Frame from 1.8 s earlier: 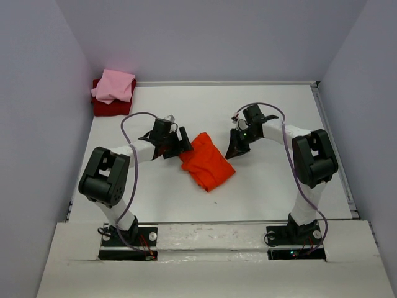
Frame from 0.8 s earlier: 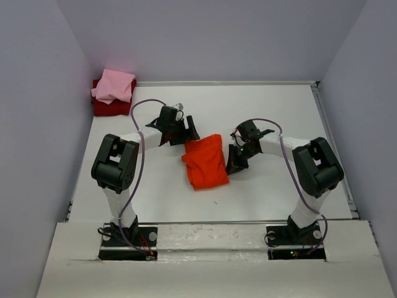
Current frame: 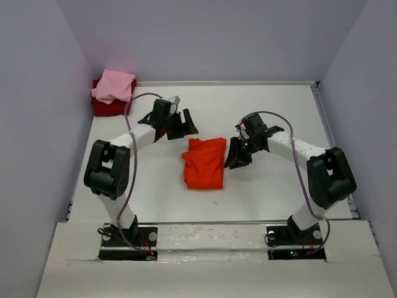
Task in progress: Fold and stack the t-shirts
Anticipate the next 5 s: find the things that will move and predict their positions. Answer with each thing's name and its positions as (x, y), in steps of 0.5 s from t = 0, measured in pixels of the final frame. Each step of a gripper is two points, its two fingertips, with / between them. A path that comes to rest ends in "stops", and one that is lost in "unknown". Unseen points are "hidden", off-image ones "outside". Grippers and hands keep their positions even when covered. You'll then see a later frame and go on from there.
robot's left gripper: (184, 135)/(197, 132) (177, 160)/(188, 154) (178, 164)/(188, 159) (180, 159)/(190, 155) (183, 151)/(192, 148) (186, 151)/(192, 149) (188, 151)/(191, 149) (190, 151)/(192, 151) (182, 155)/(187, 154) (176, 156)/(180, 155) (178, 159)/(183, 157)
robot's right gripper: (224, 167)/(229, 168) (222, 153)/(228, 155) (219, 150)/(225, 152) (218, 149)/(223, 150) (217, 149)/(222, 150) (214, 150)/(219, 152) (214, 151)/(214, 151) stops

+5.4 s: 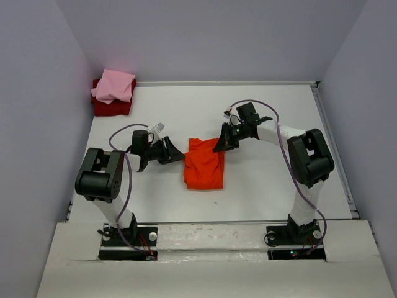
orange t-shirt: (205, 163) (205, 163) (204, 161) (201, 154) (205, 149) (206, 145) (208, 141) (212, 140) stops
robot's left gripper: (181, 158)/(185, 156) (188, 157)/(191, 156) (191, 155)/(191, 155) (192, 136)/(192, 136) (194, 131)/(194, 131) (199, 130)/(199, 130) (202, 128)/(203, 128) (192, 128)/(203, 126) (189, 144)/(199, 142) (192, 134)/(201, 133) (192, 138)/(200, 138)
robot's right gripper: (213, 151)/(213, 151) (213, 151)/(213, 151) (214, 151)/(214, 151) (214, 142)/(214, 142) (220, 137)/(220, 137) (224, 139)/(224, 139) (225, 136)/(228, 137) (230, 132)/(241, 136) (230, 154)/(238, 159) (224, 147)/(229, 153) (219, 143)/(224, 148)

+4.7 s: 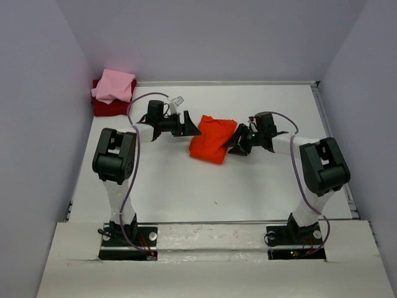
robot's left gripper: (192, 134)/(201, 133) (192, 141)/(200, 140) (193, 141)/(199, 140) (193, 139)/(198, 139) (193, 137)/(198, 136) (197, 138)/(201, 138) (200, 139)/(202, 139) (198, 141)/(199, 141) (195, 143)/(197, 143) (193, 142)/(200, 141) (202, 149)/(207, 148)

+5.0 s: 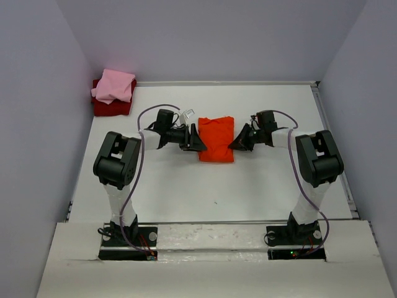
robot's left gripper: (203, 150)/(207, 149) (205, 152)/(209, 151) (204, 157)/(204, 157) (203, 156)/(203, 156) (193, 151)/(193, 151) (190, 149)/(190, 149) (193, 147)/(193, 147) stops
robot's right gripper: (228, 147)/(228, 147) (228, 147)/(228, 147) (228, 147)/(228, 147) (228, 147)/(228, 147) (229, 147)/(229, 147) (230, 142)/(238, 150) (223, 149)/(230, 156) (217, 151)/(222, 157) (219, 154)/(219, 154) (220, 155)/(220, 155) (225, 154)/(225, 154)

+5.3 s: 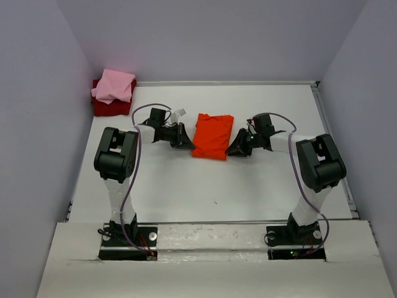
robot's left gripper: (195, 148)/(195, 148) (192, 147)/(200, 145) (191, 155)/(198, 153) (192, 154)/(198, 153) (192, 153)/(197, 152) (200, 156)/(202, 156) (201, 157)/(201, 156) (201, 157)/(201, 157) (197, 157)/(197, 156) (196, 155)/(197, 155) (190, 153)/(196, 152)

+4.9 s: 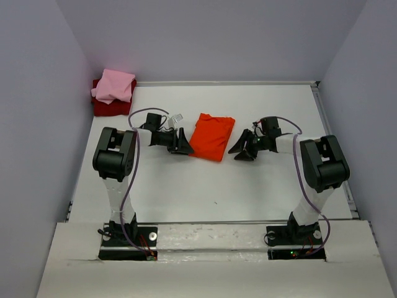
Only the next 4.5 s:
robot's left gripper: (190, 153)/(194, 152) (188, 151)/(197, 149) (192, 131)/(195, 130) (203, 135)/(203, 135) (220, 136)/(220, 136) (219, 139)/(219, 139) (219, 150)/(219, 150) (218, 160)/(218, 160) (215, 169)/(215, 169) (221, 133)/(221, 133)
robot's right gripper: (228, 152)/(234, 158) (227, 140)/(232, 145) (221, 129)/(221, 129) (212, 119)/(212, 119) (207, 127)/(207, 127) (208, 133)/(208, 133) (208, 134)/(208, 134) (208, 133)/(208, 133) (205, 130)/(205, 130) (205, 130)/(205, 130)

